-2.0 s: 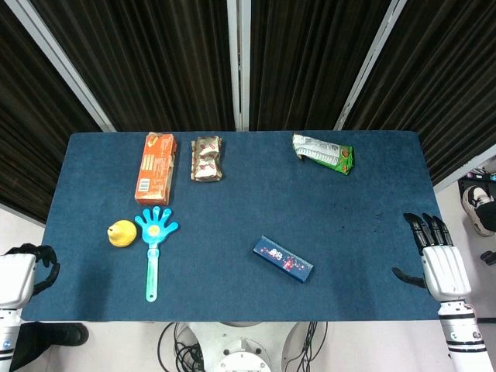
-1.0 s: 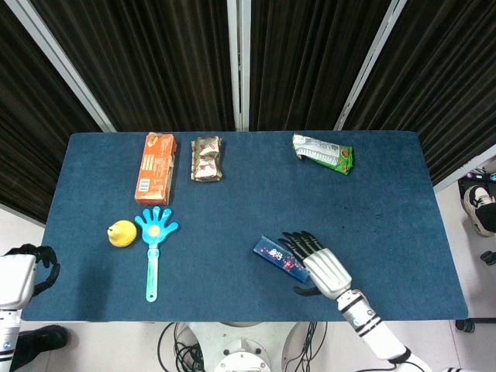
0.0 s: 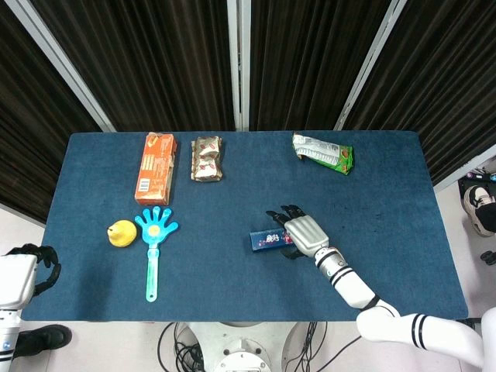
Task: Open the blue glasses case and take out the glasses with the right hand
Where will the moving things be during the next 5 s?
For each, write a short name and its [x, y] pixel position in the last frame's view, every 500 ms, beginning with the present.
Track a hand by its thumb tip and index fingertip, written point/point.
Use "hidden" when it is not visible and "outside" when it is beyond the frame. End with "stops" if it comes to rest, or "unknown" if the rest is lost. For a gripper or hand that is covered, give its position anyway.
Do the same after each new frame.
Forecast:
blue glasses case: [279, 237] [279, 237] [278, 236] [279, 229] [274, 220] [273, 213] [273, 212] [273, 212] [277, 199] [291, 192] [299, 193]
right robot hand: [281, 250]/[267, 212] [281, 247]/[267, 223] [280, 245]/[268, 227] [281, 236]/[270, 217] [273, 218]/[260, 194] [277, 196]/[268, 167] [265, 227]/[247, 199] [265, 249]/[242, 227] [261, 225]/[241, 208] [273, 209]/[254, 184] [275, 199]/[257, 174]

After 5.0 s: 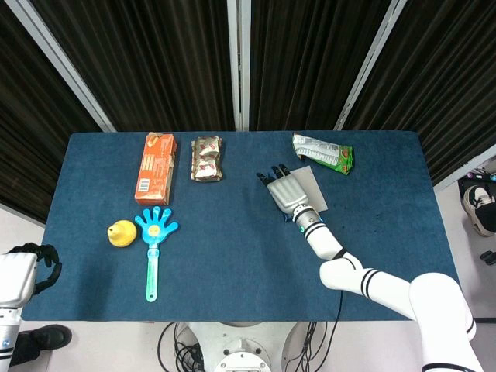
blue glasses case: [299, 193] [315, 201] [313, 201] [301, 215] [278, 221] [278, 221] [278, 221] [279, 222] [278, 219] [278, 216] [278, 213]
wire-rimmed glasses: hidden [306, 202] [305, 202] [293, 210] [273, 212] [272, 212] [272, 212] [273, 213] [272, 211] [275, 213] [279, 222]
right robot hand: [275, 199]/[257, 174] [298, 200]/[281, 174] [304, 208]/[284, 173] [277, 217]/[257, 183] [252, 212]/[234, 182] [270, 209]/[259, 192] [273, 206]/[265, 195] [274, 205]/[267, 196] [273, 203]/[266, 194] [275, 200]/[269, 192] [274, 200]/[266, 181]

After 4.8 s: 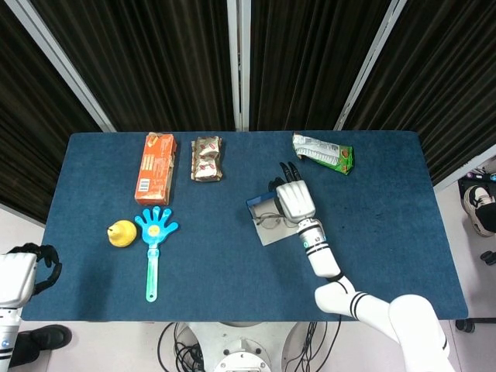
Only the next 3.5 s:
wire-rimmed glasses: [277, 220] [281, 225] [281, 225] [281, 225] [275, 227] [262, 236] [236, 266] [235, 261]
right robot hand: [275, 198]/[270, 190] [271, 202]/[259, 168] [289, 223]/[285, 216] [281, 225]/[275, 215] [276, 225]/[272, 219] [265, 233]/[261, 230] [236, 258]/[229, 253] [312, 236]/[295, 200]

